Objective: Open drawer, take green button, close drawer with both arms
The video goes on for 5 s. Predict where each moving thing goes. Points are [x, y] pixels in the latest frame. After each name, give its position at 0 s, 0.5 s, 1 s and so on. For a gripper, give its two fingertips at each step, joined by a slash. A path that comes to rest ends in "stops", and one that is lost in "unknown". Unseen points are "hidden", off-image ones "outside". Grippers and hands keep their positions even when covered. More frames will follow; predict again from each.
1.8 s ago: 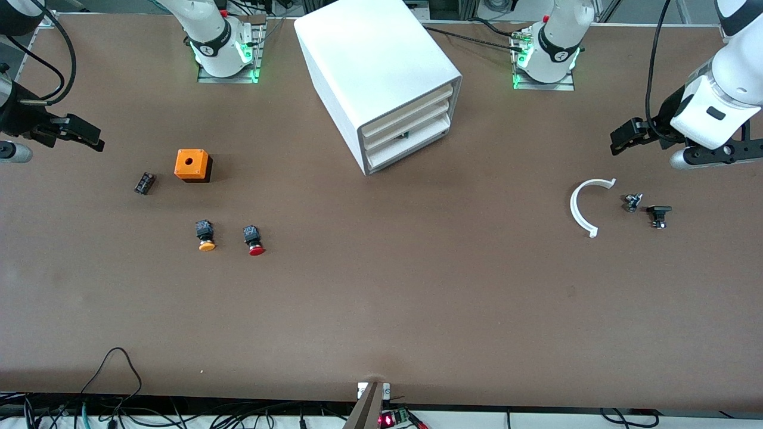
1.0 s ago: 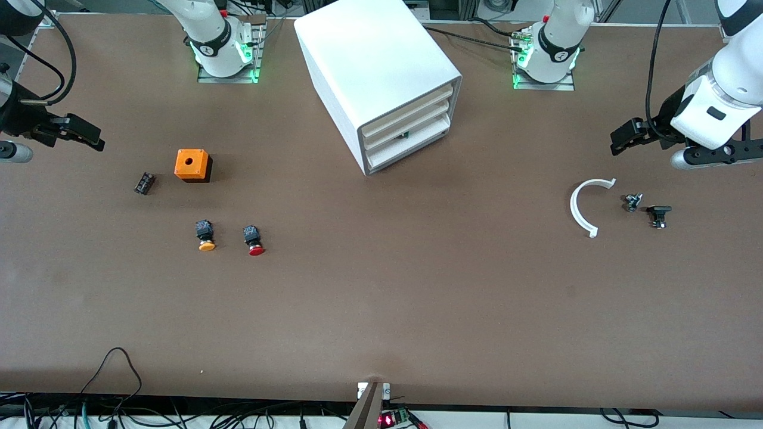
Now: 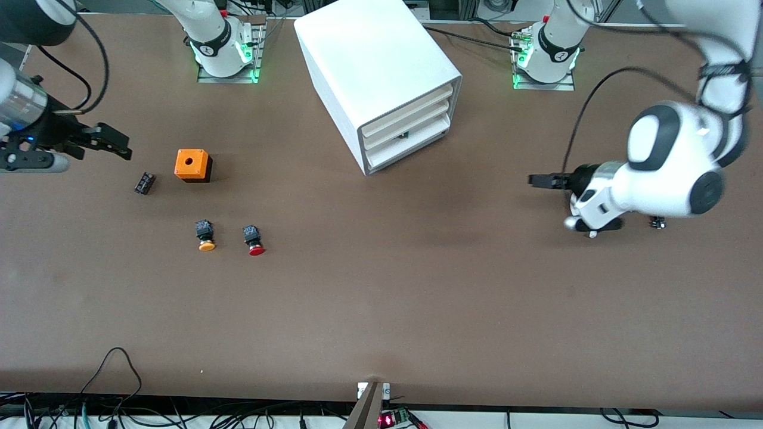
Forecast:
green push button: [399, 136] [399, 136] [399, 136] [399, 136] [420, 167] [430, 182] stops
white drawer: [387, 119] [387, 119] [387, 119] [387, 119] [416, 150] [427, 164] stops
robot's left gripper: [530, 178]/[560, 178] [455, 160]/[473, 165] [429, 137]/[440, 143] [420, 130]/[425, 133] [449, 168]/[451, 169] [461, 192]/[468, 196] [552, 205]/[573, 221] [641, 142]/[686, 156] [641, 143]/[691, 148] stops
robot's right gripper: [84, 155]/[127, 156] [108, 169]/[150, 167] [135, 179]/[175, 176] [169, 197]/[208, 188] [225, 204]/[262, 188] [326, 191]/[353, 162] [399, 186]/[417, 155] [411, 194]/[420, 163] [415, 194]/[422, 165] stops

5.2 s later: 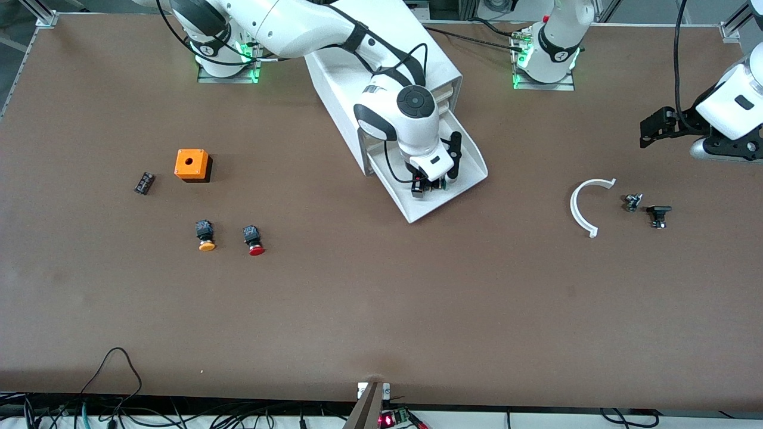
green push button: [430, 182] [434, 185] [439, 187] [369, 242] [299, 248] [287, 226] stops
white drawer: [427, 164] [427, 164] [427, 164] [427, 164] [427, 164] [427, 164] [423, 160] [408, 142] [391, 122] stops
robot's left gripper: [642, 144]/[691, 148] [643, 145]/[691, 149] [639, 150]/[687, 154] [610, 184]/[652, 188] [510, 217]/[544, 213] [473, 231]/[502, 223] [452, 212]/[479, 202] [428, 179]/[455, 168] [418, 158]/[444, 147] [412, 150]/[439, 140] [459, 199]/[485, 184]
robot's right gripper: [419, 194]/[423, 172] [421, 192]/[422, 179] [426, 196]/[429, 183] [351, 242]/[363, 230] [283, 243]/[297, 235] [271, 220]/[285, 216] [274, 218]/[288, 215] [255, 217]/[288, 214] [214, 205]/[255, 207] [115, 199]/[160, 209] [47, 181]/[96, 193]

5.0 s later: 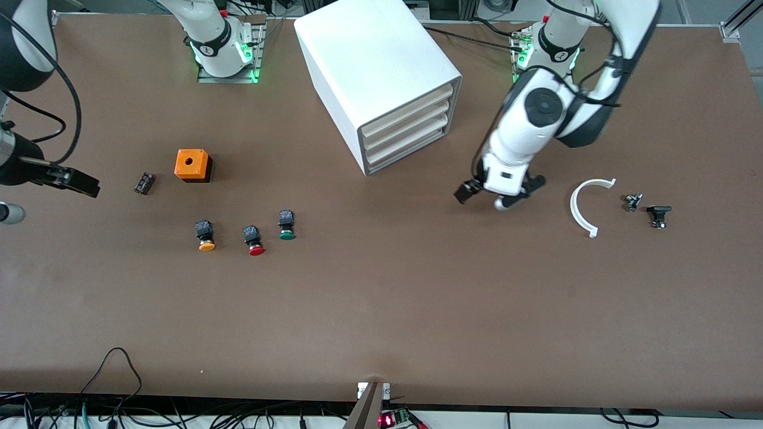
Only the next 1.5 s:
robot's left gripper: [462, 200]/[488, 185] [553, 179]/[591, 166] [613, 144]/[658, 134] [609, 146]/[654, 137]
robot's right gripper: [46, 181]/[94, 192] [45, 167]/[94, 174] [46, 156]/[94, 161] [48, 155]/[95, 159]

